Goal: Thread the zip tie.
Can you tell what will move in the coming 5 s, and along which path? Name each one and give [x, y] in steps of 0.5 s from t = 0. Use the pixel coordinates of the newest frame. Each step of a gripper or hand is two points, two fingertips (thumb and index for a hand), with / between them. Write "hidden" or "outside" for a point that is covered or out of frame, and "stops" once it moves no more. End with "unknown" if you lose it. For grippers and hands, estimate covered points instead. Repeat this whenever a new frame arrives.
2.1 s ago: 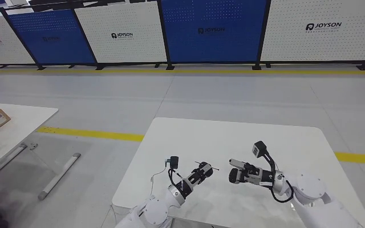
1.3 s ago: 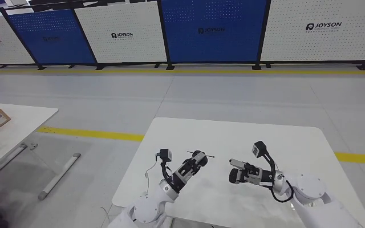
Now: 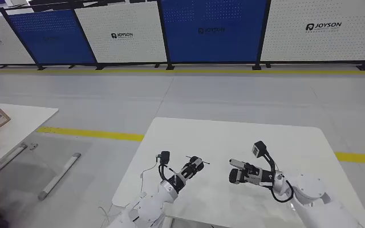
black zip tie: [198, 160] [196, 157] [194, 153] [199, 158] [203, 162] [205, 163] [212, 165] stops
robot's left gripper: [202, 158]/[202, 158] [201, 148]/[201, 148] [199, 151]/[199, 150] [205, 159]/[206, 159] [208, 159]/[208, 159] [208, 160]/[208, 160] [216, 164]/[216, 163] stops
robot's right gripper: [230, 161]/[229, 176] [230, 161]/[229, 176] [230, 161]/[229, 176] [230, 161]/[229, 176] [230, 161]/[229, 176] [230, 161]/[229, 176] [230, 161]/[229, 176] [236, 157]/[248, 168] [248, 154]/[262, 169] [274, 163]/[293, 173] [277, 165]/[297, 176]

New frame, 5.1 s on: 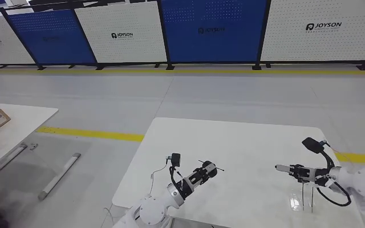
robot's right gripper: [276, 167]/[298, 175] [290, 183]/[318, 186] [285, 186]/[313, 188] [286, 188]/[317, 195] [288, 186]/[323, 193] [288, 186]/[322, 193] [297, 193]/[313, 197] [299, 194]/[309, 197] [297, 194]/[307, 196] [296, 196]/[304, 198] [300, 196]/[300, 196]

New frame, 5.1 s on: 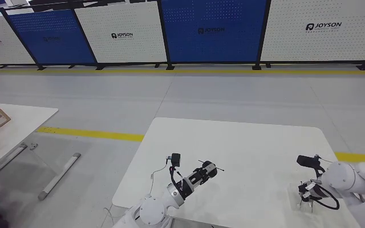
black zip tie: [212, 165] [212, 165] [212, 165] [212, 165] [214, 163] [216, 161] [216, 161] [216, 161] [216, 161] [217, 161] [221, 164]
black zip tie: [301, 194] [304, 193] [304, 190] [298, 181] [293, 174] [289, 176] [269, 180] [263, 176] [257, 171] stops
robot's left gripper: [216, 164]/[216, 163] [216, 164]/[216, 163] [216, 164]/[216, 163] [216, 164]/[216, 163] [220, 162]/[220, 162] [221, 159]/[221, 159] [221, 159]/[221, 159] [221, 159]/[221, 159] [221, 159]/[221, 159] [221, 159]/[221, 159] [228, 165]/[228, 165]
robot's right gripper: [300, 195]/[300, 195] [303, 191]/[303, 191] [302, 190]/[302, 190] [290, 173]/[290, 173] [290, 172]/[290, 173] [289, 172]/[290, 173] [263, 177]/[264, 177] [263, 173]/[263, 173] [253, 167]/[253, 167] stops

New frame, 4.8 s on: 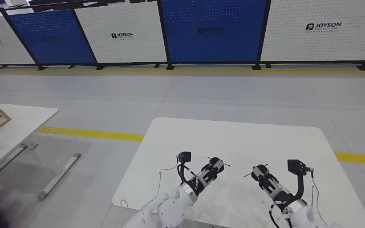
black zip tie: [218, 161] [225, 167] stops
black zip tie: [256, 170] [256, 170] [260, 178] [255, 176] [258, 175] [260, 174] [257, 174] [254, 172] [255, 172] [253, 171] [250, 170]
robot's left gripper: [223, 160]/[223, 160] [229, 166]/[230, 166] stops
robot's right gripper: [253, 167]/[253, 167] [253, 167]/[253, 167] [256, 175]/[256, 175] [252, 173]/[252, 173] [254, 171]/[254, 171] [258, 170]/[258, 170] [255, 170]/[255, 170] [252, 168]/[252, 168] [253, 168]/[253, 168] [250, 167]/[250, 167] [249, 166]/[249, 166]

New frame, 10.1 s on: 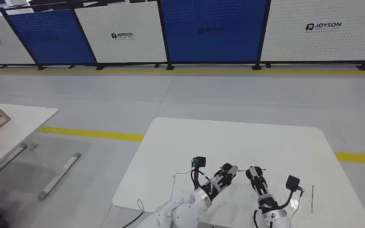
robot's left gripper: [234, 166]/[239, 166] [238, 168]/[238, 168] [239, 168]/[239, 168] [240, 169]/[240, 169] [237, 168]/[239, 168] [236, 167]/[236, 167] [238, 167]/[238, 167] [235, 170]/[243, 171] [240, 170]/[240, 170] [242, 171]/[242, 171] [238, 171]/[245, 172]

